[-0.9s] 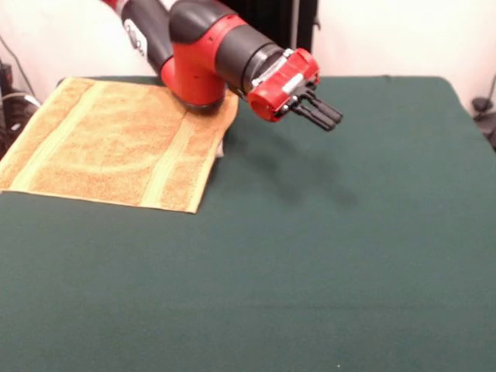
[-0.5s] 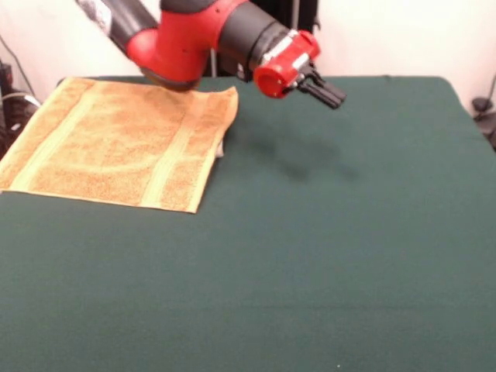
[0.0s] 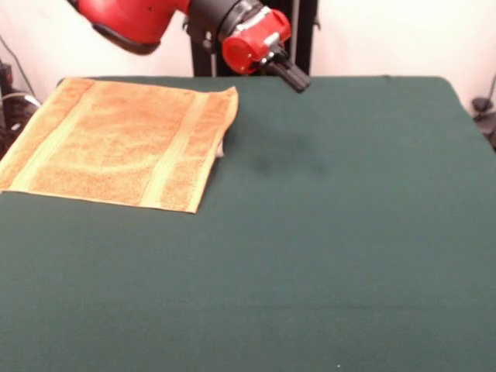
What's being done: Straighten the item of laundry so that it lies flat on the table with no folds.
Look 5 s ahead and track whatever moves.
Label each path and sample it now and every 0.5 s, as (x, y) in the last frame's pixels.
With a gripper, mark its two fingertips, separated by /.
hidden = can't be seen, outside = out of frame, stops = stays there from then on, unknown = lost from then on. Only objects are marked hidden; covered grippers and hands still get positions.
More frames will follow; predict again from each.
orange towel: (122, 144) (122, 144) (122, 144) (122, 144) (122, 144) (122, 144) (122, 145) (122, 145) (122, 146) (125, 148) (139, 156)
gripper: (311, 82)/(311, 82) (304, 126)/(304, 126) (258, 129)/(258, 129) (209, 124)/(209, 124) (198, 135)/(198, 135) (198, 148)/(198, 148) (197, 149)/(197, 149) (197, 149)/(197, 149) (197, 149)/(197, 149) (204, 151)/(204, 151) (226, 161)/(226, 161)

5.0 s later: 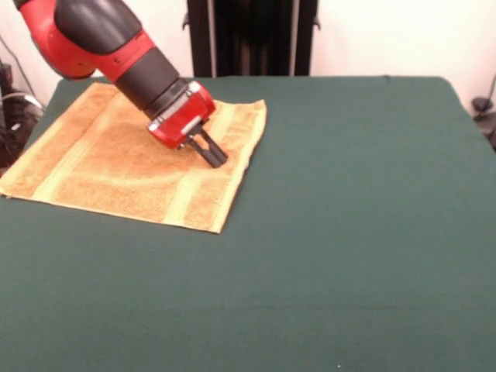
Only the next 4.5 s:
orange towel: (139, 156) (150, 162) (156, 166) (156, 166) (154, 166) (153, 166) (153, 165) (147, 162) (150, 164) (151, 165)
gripper: (224, 161)/(224, 161) (241, 168)/(241, 168) (248, 175)/(248, 175) (249, 175)/(249, 175) (242, 176)/(242, 176) (241, 176)/(241, 176) (238, 176)/(238, 176) (205, 156)/(205, 156) (184, 130)/(184, 130) (172, 122)/(172, 122)

